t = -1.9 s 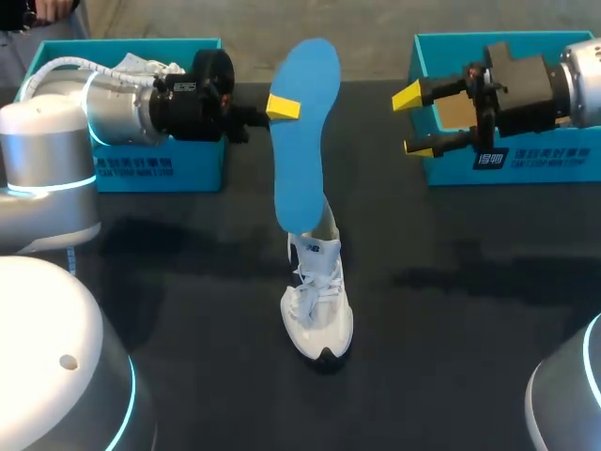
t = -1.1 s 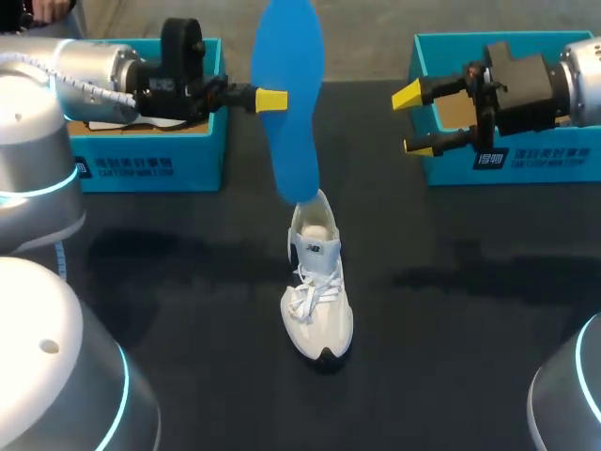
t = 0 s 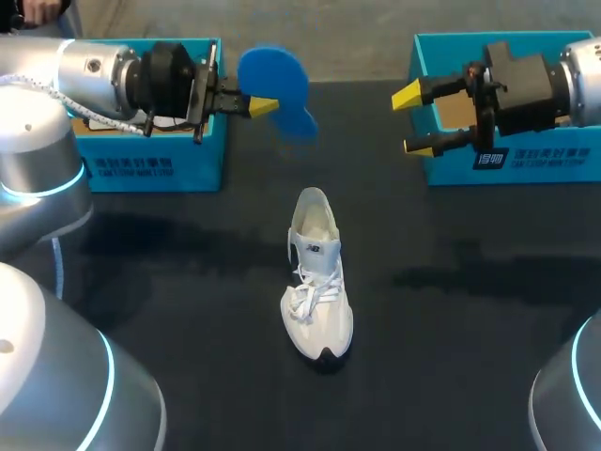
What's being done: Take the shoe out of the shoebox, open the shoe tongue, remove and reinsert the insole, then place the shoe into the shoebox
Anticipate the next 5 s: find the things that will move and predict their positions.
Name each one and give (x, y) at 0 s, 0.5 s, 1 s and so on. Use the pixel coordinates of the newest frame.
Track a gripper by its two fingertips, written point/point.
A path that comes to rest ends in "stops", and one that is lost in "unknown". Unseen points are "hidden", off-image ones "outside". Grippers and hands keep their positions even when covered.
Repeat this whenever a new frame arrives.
black and blue insole: (278, 90) (278, 101) (278, 101) (296, 101) (314, 102) (331, 103) (343, 109) (350, 112) (351, 113) (353, 111) (359, 105)
robot's left gripper: (278, 98)/(278, 101) (279, 101)/(278, 104) (279, 93)/(279, 96) (289, 101)/(289, 104) (310, 98)/(310, 100) (332, 96)/(332, 99) (346, 101)/(346, 104) (348, 103)/(348, 106) (351, 105)/(351, 108) (325, 98)/(324, 133) (283, 115)/(275, 153)
robot's right gripper: (393, 107)/(404, 145) (393, 107)/(404, 145) (393, 107)/(404, 145) (386, 104)/(397, 144) (366, 101)/(377, 141) (358, 112)/(364, 134) (352, 112)/(357, 131) (351, 117)/(354, 129) (352, 123)/(352, 125) (356, 123)/(357, 124) (361, 123)/(362, 124)

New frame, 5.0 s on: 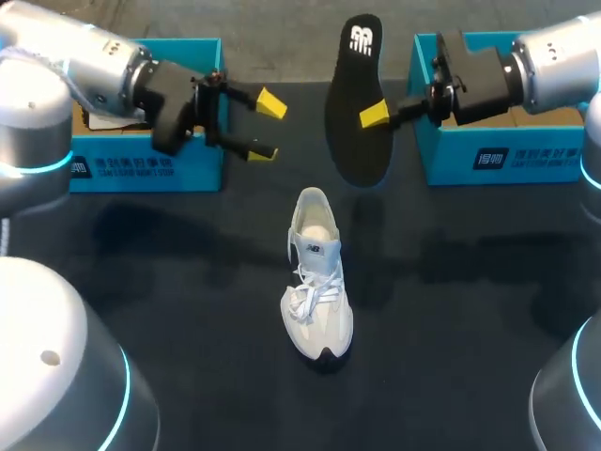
black and blue insole: (359, 105) (355, 96) (348, 92) (348, 91) (348, 91) (349, 91) (344, 95) (339, 100) (335, 104) (331, 109) (326, 113)
robot's left gripper: (283, 115)/(275, 153) (253, 121)/(240, 153) (250, 120)/(234, 149) (250, 119)/(234, 148) (250, 118)/(234, 148) (242, 118)/(225, 147) (240, 135)/(224, 163) (249, 138)/(231, 165) (259, 150)/(238, 177) (268, 159)/(247, 187) (269, 156)/(249, 185)
robot's right gripper: (361, 123)/(362, 124) (358, 118)/(358, 118) (352, 116)/(352, 117) (352, 116)/(352, 116) (352, 115)/(352, 116) (352, 115)/(352, 116) (350, 123)/(350, 123) (337, 121)/(337, 121) (336, 119)/(336, 119) (336, 140)/(336, 139) (329, 144)/(329, 143)

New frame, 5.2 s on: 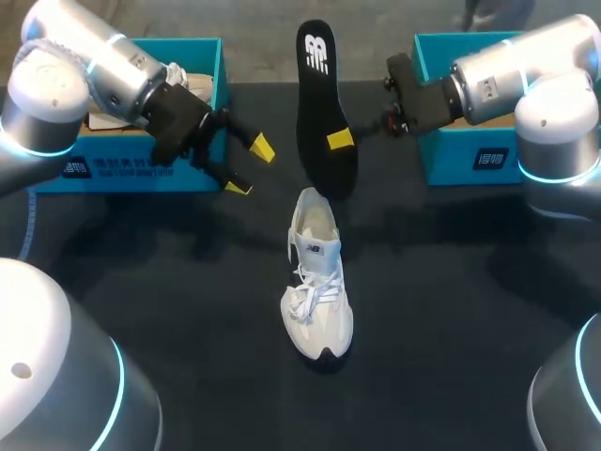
black and blue insole: (325, 113) (325, 113) (325, 113) (319, 127) (315, 141) (314, 147) (311, 154) (312, 162) (312, 170) (311, 180) (310, 191)
robot's left gripper: (270, 160)/(249, 189) (273, 160)/(251, 193) (279, 162)/(255, 196) (280, 164)/(256, 199) (288, 166)/(266, 199) (299, 174)/(275, 205) (297, 173)/(273, 205) (296, 178)/(273, 210) stops
robot's right gripper: (329, 143)/(329, 143) (329, 143)/(329, 143) (329, 143)/(329, 143) (324, 156)/(325, 155) (318, 170)/(318, 169) (318, 175)/(319, 174) (314, 181)/(314, 181) (315, 188)/(315, 187) (312, 195)/(312, 194) (313, 204)/(313, 203) (312, 219)/(312, 218)

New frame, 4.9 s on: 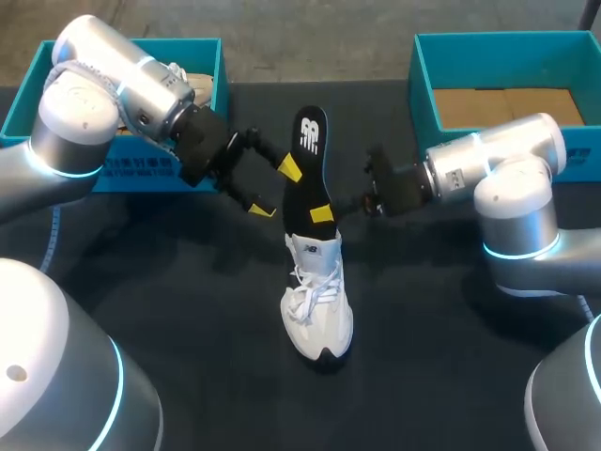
black and blue insole: (310, 190) (311, 196) (311, 194) (312, 192) (311, 199) (311, 210) (313, 214) (313, 213) (313, 217) (314, 224) (315, 231)
robot's left gripper: (297, 180)/(273, 212) (299, 181)/(275, 213) (298, 182)/(274, 213) (297, 183)/(273, 214) (295, 184)/(271, 215) (296, 185)/(272, 217) (296, 187)/(272, 218) (294, 183)/(269, 214) (290, 182)/(264, 212) stops
robot's right gripper: (312, 217)/(312, 216) (314, 225)/(314, 224) (313, 220)/(313, 219) (309, 210)/(310, 208) (308, 215)/(308, 214) (310, 231)/(310, 231) (310, 227)/(311, 223) (308, 214)/(309, 212) (306, 219)/(306, 219) (305, 233)/(306, 233) (303, 220)/(304, 217)

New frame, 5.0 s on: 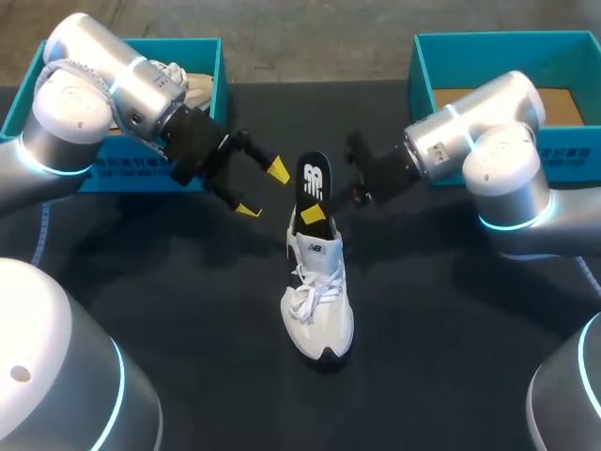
black and blue insole: (315, 231) (314, 237) (314, 243) (314, 249) (315, 249) (315, 254) (315, 259) (315, 264) (315, 267) stops
robot's right gripper: (303, 220)/(304, 217) (309, 208)/(309, 207) (306, 223)/(306, 223) (302, 226)/(302, 225) (307, 215)/(308, 213) (302, 215)/(302, 214) (301, 233)/(301, 233) (300, 229)/(301, 227) (306, 217)/(308, 216) (305, 218)/(305, 218) (302, 231)/(302, 231)

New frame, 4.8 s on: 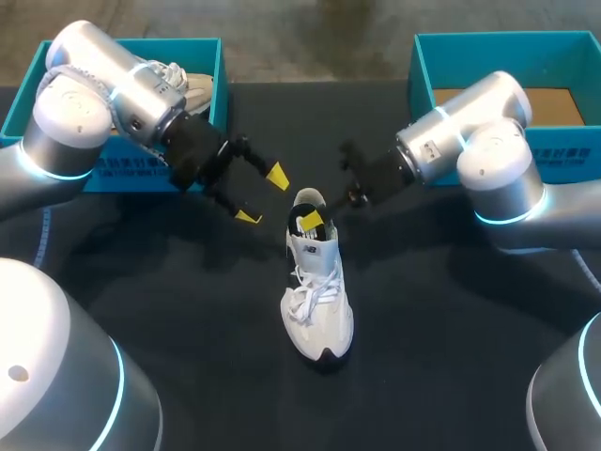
robot's left gripper: (284, 188)/(259, 218) (284, 186)/(259, 216) (282, 188)/(258, 218) (282, 188)/(257, 218) (284, 190)/(259, 221) (283, 191)/(259, 221) (282, 193)/(258, 223) (280, 192)/(256, 222) (273, 182)/(246, 211) (249, 159)/(222, 190) (227, 144)/(199, 175)
robot's right gripper: (302, 227)/(302, 227) (302, 231)/(302, 230) (303, 218)/(304, 216) (299, 211)/(300, 211) (301, 230)/(301, 229) (297, 223)/(300, 220) (296, 216)/(299, 212) (291, 192)/(295, 187) (311, 197)/(311, 197) (322, 200)/(322, 200) (325, 200)/(325, 200)

